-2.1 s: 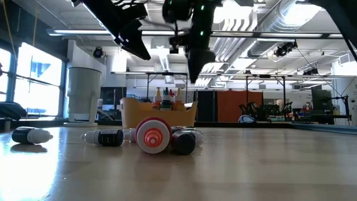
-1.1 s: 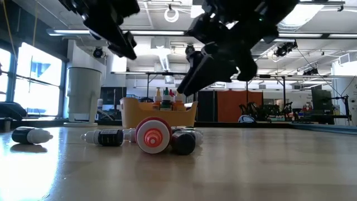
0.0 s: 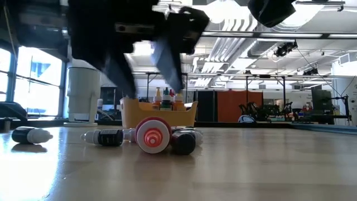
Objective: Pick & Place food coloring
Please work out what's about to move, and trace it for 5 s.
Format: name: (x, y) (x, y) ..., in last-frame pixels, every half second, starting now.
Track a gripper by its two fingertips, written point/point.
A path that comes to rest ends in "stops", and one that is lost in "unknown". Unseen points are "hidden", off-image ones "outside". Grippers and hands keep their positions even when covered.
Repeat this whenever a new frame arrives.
large red food coloring bottle: (153, 135) (153, 135) (157, 135) (151, 135) (171, 112) hidden hidden hidden (126, 24) (176, 24) (198, 18)
small black-label dropper bottle: (103, 137) (103, 137) (103, 137) (103, 137) (98, 137) (94, 137) stops
robot's left gripper: (178, 92)/(135, 97) (175, 107)/(128, 115) (184, 139)/(139, 154) (180, 146)/(137, 160) (175, 147)/(153, 155) outside outside outside (144, 16)/(149, 21) (172, 32)/(177, 34) (207, 4)/(211, 4)
robot's right gripper: outside/(264, 18) outside/(272, 11) outside/(302, 1) outside outside outside outside outside/(300, 2) outside/(268, 5) outside/(266, 7) (303, 33)/(278, 39)

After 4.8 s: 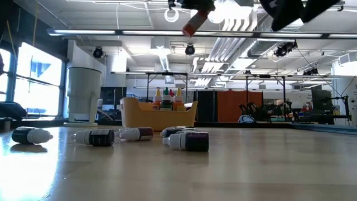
large red food coloring bottle: (198, 19) (199, 17) (195, 51) (185, 54) (177, 57) (177, 57) (176, 58) (176, 61) (177, 63) (182, 70) (186, 77)
robot's left gripper: (207, 11)/(212, 11) (208, 8)/(212, 6) (203, 39)/(207, 37) (184, 42)/(186, 38) (185, 41)/(187, 38) (185, 41)/(187, 38) (185, 42)/(187, 39) (185, 45)/(187, 42) (185, 47)/(188, 44) (186, 49)/(188, 45) (190, 26)/(194, 22)
robot's right gripper: (304, 18)/(276, 27) (271, 36)/(263, 36) (274, 33)/(271, 34) (247, 40)/(252, 39) (213, 33)/(212, 39) (206, 33)/(207, 38) (179, 49)/(182, 53) (175, 52)/(178, 55) (176, 55)/(179, 57) (180, 64)/(182, 66) (185, 73)/(188, 74)

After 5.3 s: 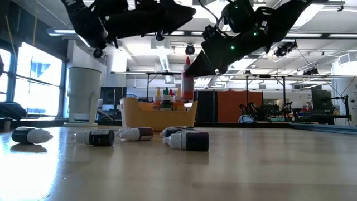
large red food coloring bottle: (187, 80) (189, 83) (185, 90) (185, 100) (186, 106) (186, 108) stops
small black dropper bottle: hidden hidden hidden hidden hidden hidden hidden hidden hidden (216, 131) (228, 131)
robot's left gripper: (193, 16)/(197, 11) outside outside outside outside outside outside outside outside stops
robot's right gripper: (185, 74)/(188, 75) (186, 76)/(189, 77) (186, 79)/(189, 79) (183, 94)/(186, 94) (184, 106)/(188, 105) (182, 104)/(187, 104) (185, 95)/(191, 93) (191, 80)/(185, 83) (185, 116)/(190, 117) (190, 132)/(196, 131) (194, 82)/(199, 88)

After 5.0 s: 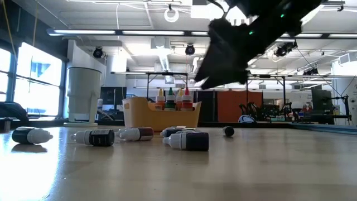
small black dropper bottle: (228, 131) (224, 131) (229, 131) (231, 131) (207, 118) (177, 89) (157, 97) hidden hidden hidden hidden
robot's right gripper: (194, 82)/(199, 88) (225, 110)/(236, 114) (219, 132)/(231, 136) (227, 137)/(232, 138) (183, 97)/(186, 99) (171, 85)/(174, 87) (152, 99)/(156, 98) (148, 95)/(155, 93) (142, 42)/(148, 43) (220, 42)/(215, 47) (239, 90)/(229, 93)

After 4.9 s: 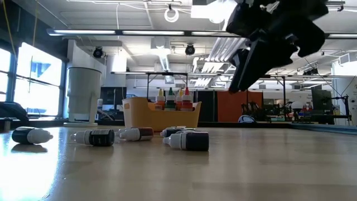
small dark green dropper bottle: (32, 136) (32, 136) (32, 136) (32, 136) (32, 136) (25, 136) (23, 136) (75, 113) (129, 92) (141, 97) (151, 102)
robot's left gripper: outside outside outside (81, 58)/(76, 39) (47, 116)/(23, 112) (39, 127)/(18, 128) (27, 146)/(0, 152) (42, 141)/(31, 143) (142, 90)/(141, 92) (150, 93)/(152, 95) (156, 95)/(159, 97)
robot's right gripper: (240, 89)/(230, 91) (239, 85)/(227, 90) (233, 78)/(222, 84) (233, 78)/(222, 84) (234, 79)/(221, 84) (234, 79)/(221, 84) (234, 79)/(221, 84) (230, 80)/(220, 84) (227, 76)/(217, 81) (230, 80)/(219, 84) (230, 80)/(219, 84)

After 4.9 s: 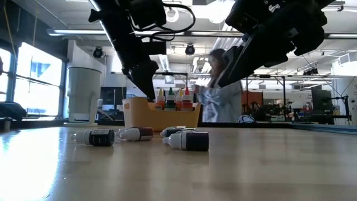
small dark red dropper bottle: (137, 134) (137, 134) (137, 134) (149, 135) (159, 136) stops
small dark bottle with white cap: (128, 133) (128, 133) (128, 133) (132, 133) (137, 133) (134, 132) hidden hidden hidden hidden hidden
robot's left gripper: (151, 96)/(154, 99) (171, 67)/(172, 62) (122, 96)/(124, 93) (123, 117)/(127, 116) (125, 136)/(130, 138) (131, 130)/(135, 131) (144, 113)/(149, 114) (151, 103)/(157, 103) (150, 104)/(157, 103) (139, 121)/(137, 122) (102, 107)/(95, 106)
robot's right gripper: (230, 80)/(219, 84) (222, 69)/(212, 74) (209, 102)/(200, 101) (201, 117)/(192, 115) (199, 142)/(192, 137) (200, 143)/(193, 140) (192, 111)/(190, 111) (172, 83)/(172, 82) (163, 101)/(165, 98) (188, 72)/(187, 70) (196, 68)/(194, 67)

